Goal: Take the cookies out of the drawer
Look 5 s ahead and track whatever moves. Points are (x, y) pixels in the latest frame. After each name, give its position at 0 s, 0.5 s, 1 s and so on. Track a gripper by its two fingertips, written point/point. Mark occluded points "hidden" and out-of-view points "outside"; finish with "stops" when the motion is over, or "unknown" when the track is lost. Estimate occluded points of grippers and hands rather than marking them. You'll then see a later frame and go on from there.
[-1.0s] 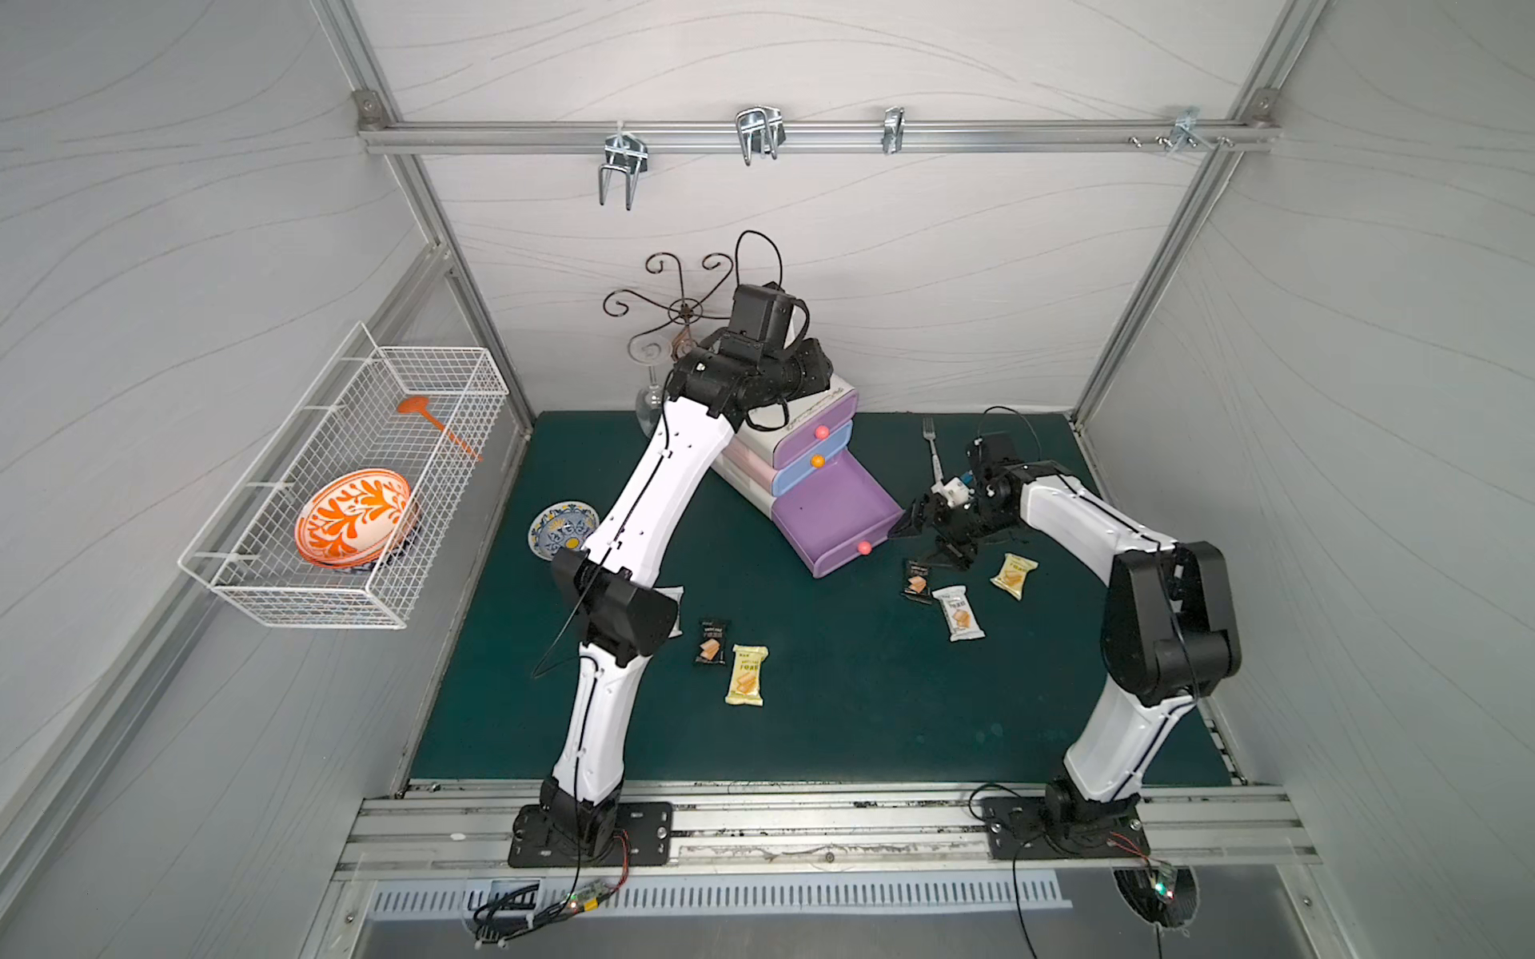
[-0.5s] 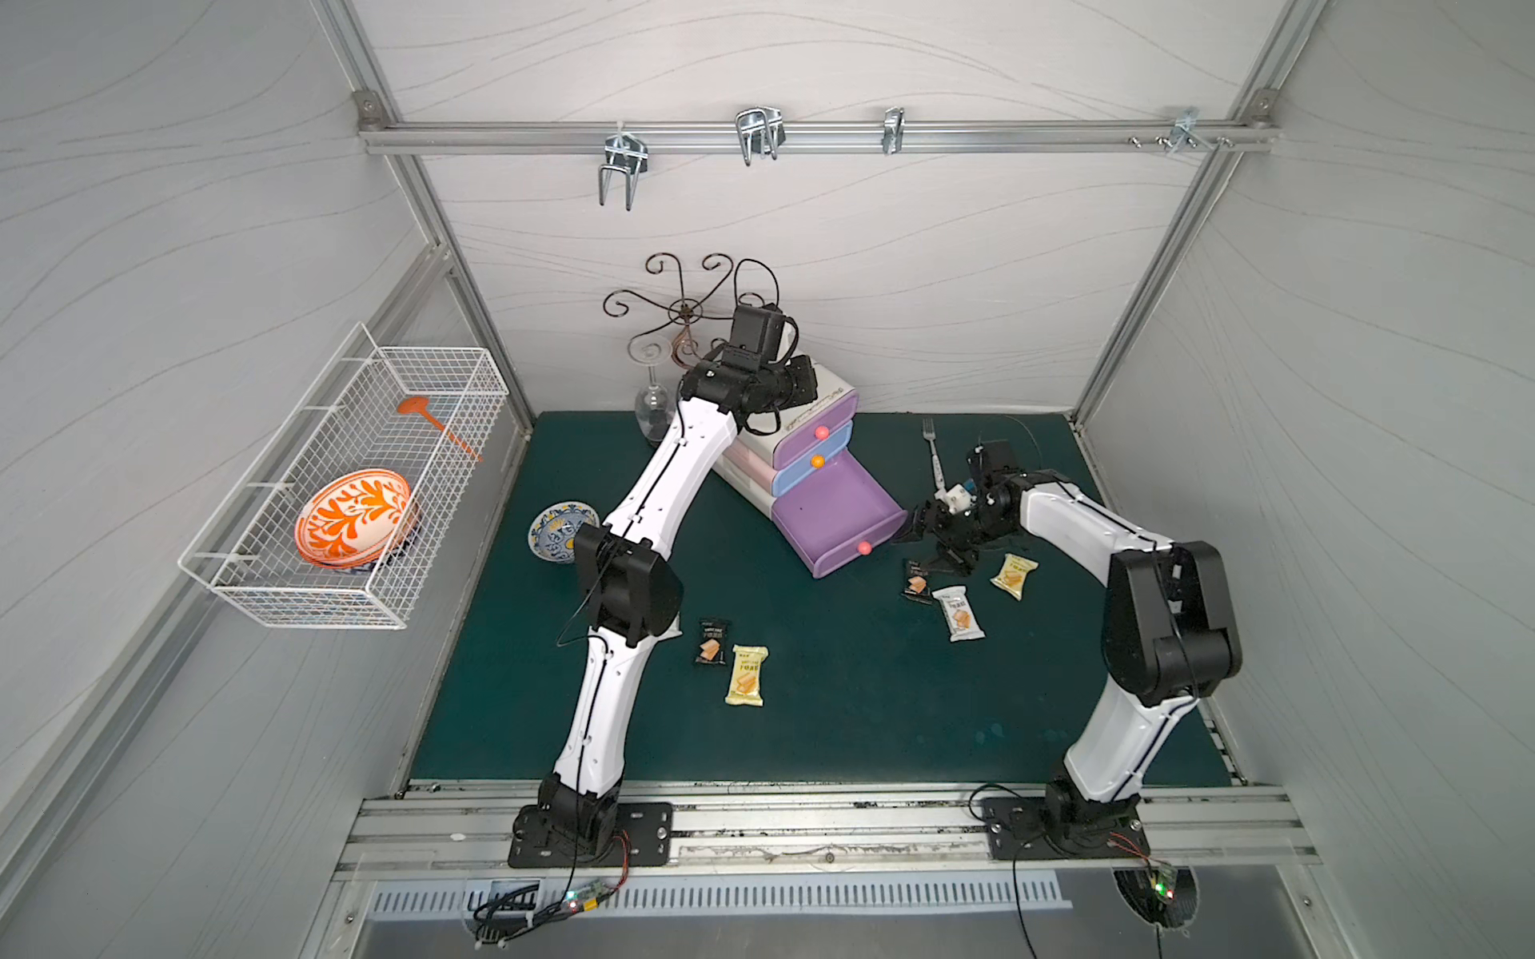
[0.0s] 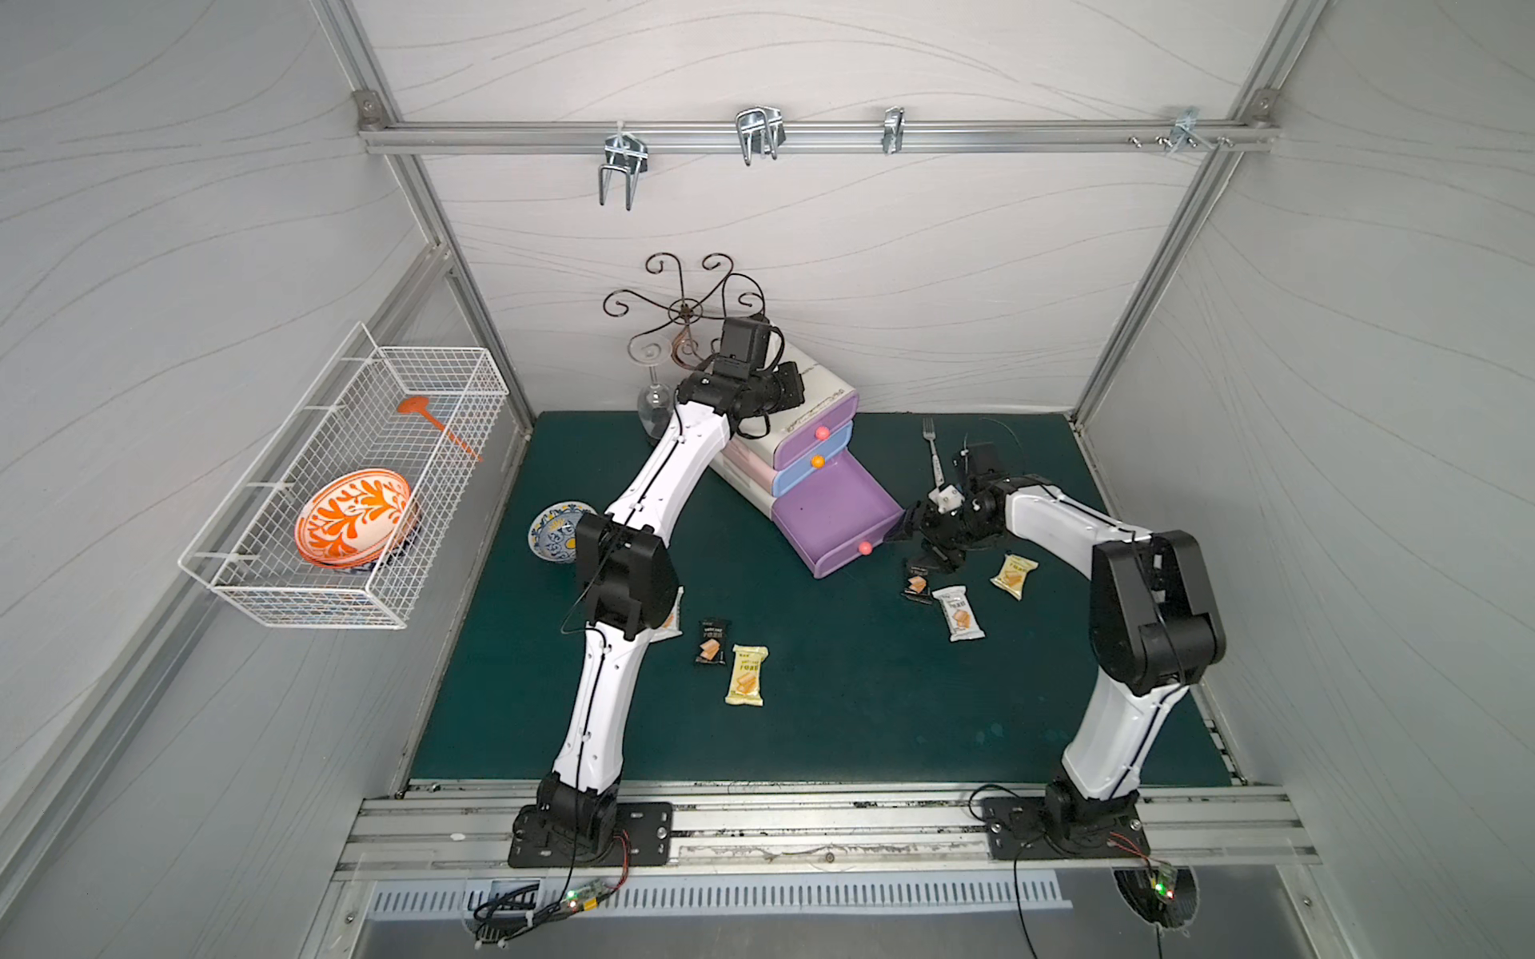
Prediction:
purple bottom drawer: (832, 506) (832, 506) (832, 506) (823, 499) (828, 503) (823, 500) (816, 494) (805, 485) (784, 468) stops
robot's left gripper: (795, 389)/(804, 388) (799, 390)/(806, 388) (800, 390)/(807, 388) (802, 391)/(810, 390) (801, 392)/(808, 391) (800, 394)/(807, 392) (801, 394)/(808, 393) (801, 396)/(809, 395) (804, 398)/(811, 397) (805, 397)/(831, 390) (805, 421)/(834, 401)
robot's right gripper: (885, 537)/(909, 559) (881, 518)/(903, 539) (875, 508)/(895, 527) (858, 490)/(876, 508) (868, 512)/(877, 524) (875, 499)/(889, 517) (882, 542)/(882, 542) (842, 502)/(843, 502) (820, 484)/(822, 489) (835, 486)/(845, 501) (883, 437)/(894, 454)

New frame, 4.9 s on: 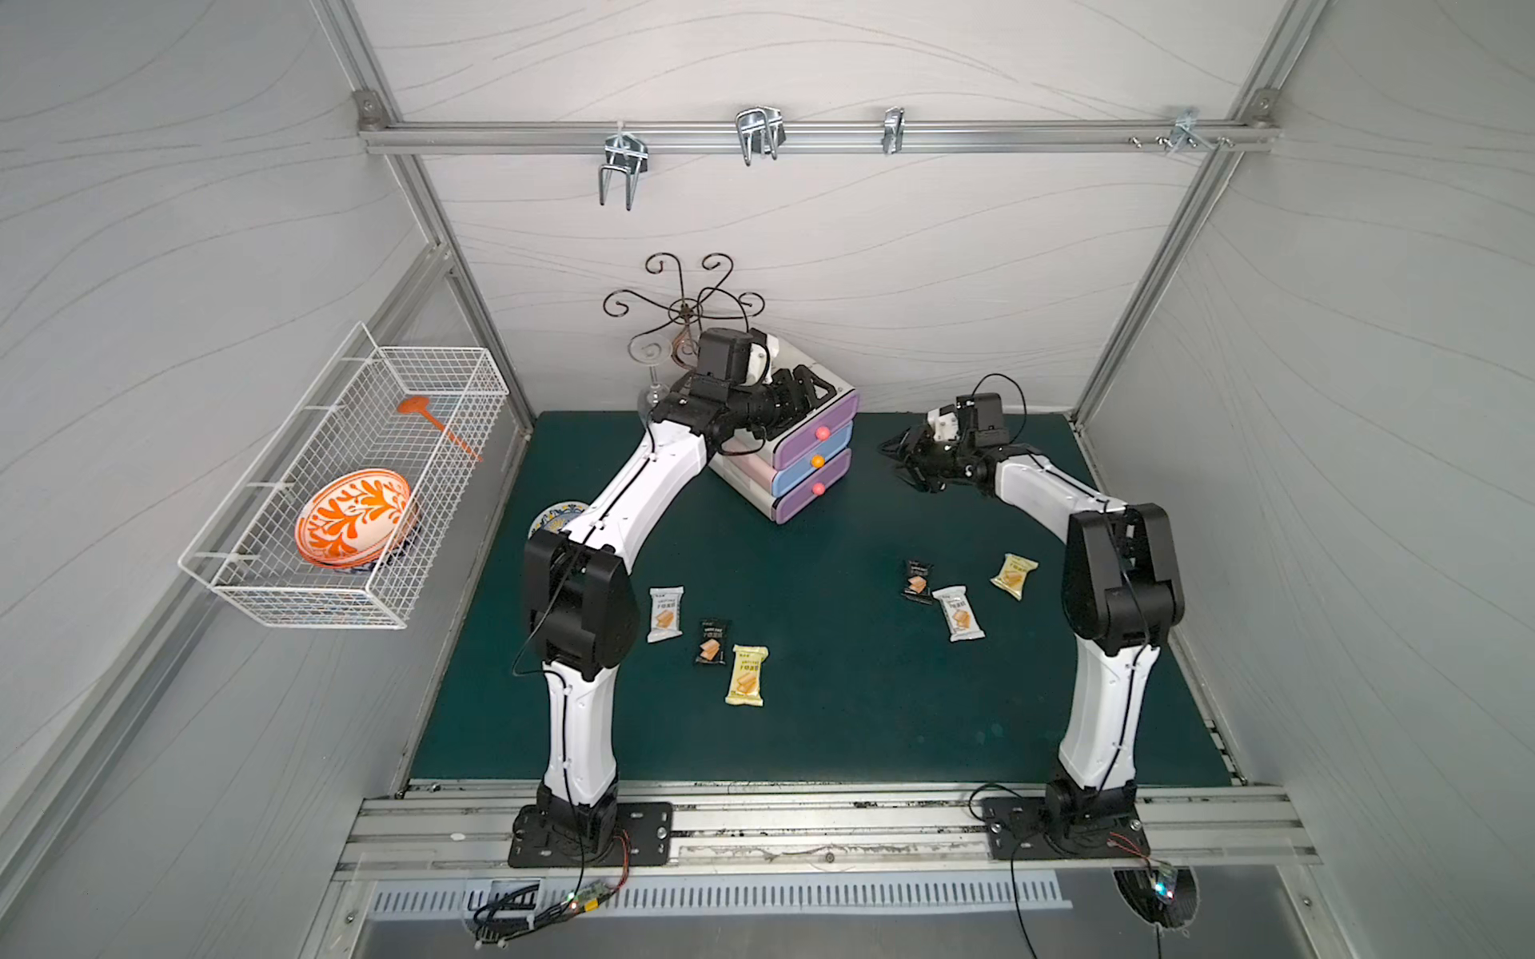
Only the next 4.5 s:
robot's left gripper: (807, 411)/(836, 393) (764, 518)/(788, 507) (699, 538)/(722, 525) (681, 520)/(707, 505) (640, 521)/(685, 497) (544, 578)/(603, 543) (548, 580)/(605, 557) (568, 557)/(625, 542) (571, 555)/(627, 539) unknown
robot's right gripper: (878, 447)/(889, 464) (870, 413)/(881, 429) (844, 406)/(852, 421) (825, 452)/(833, 466) (889, 449)/(901, 467) (956, 508)/(1004, 511) (980, 521)/(1032, 524) (970, 548)/(1024, 548) (975, 539)/(1030, 541) unknown

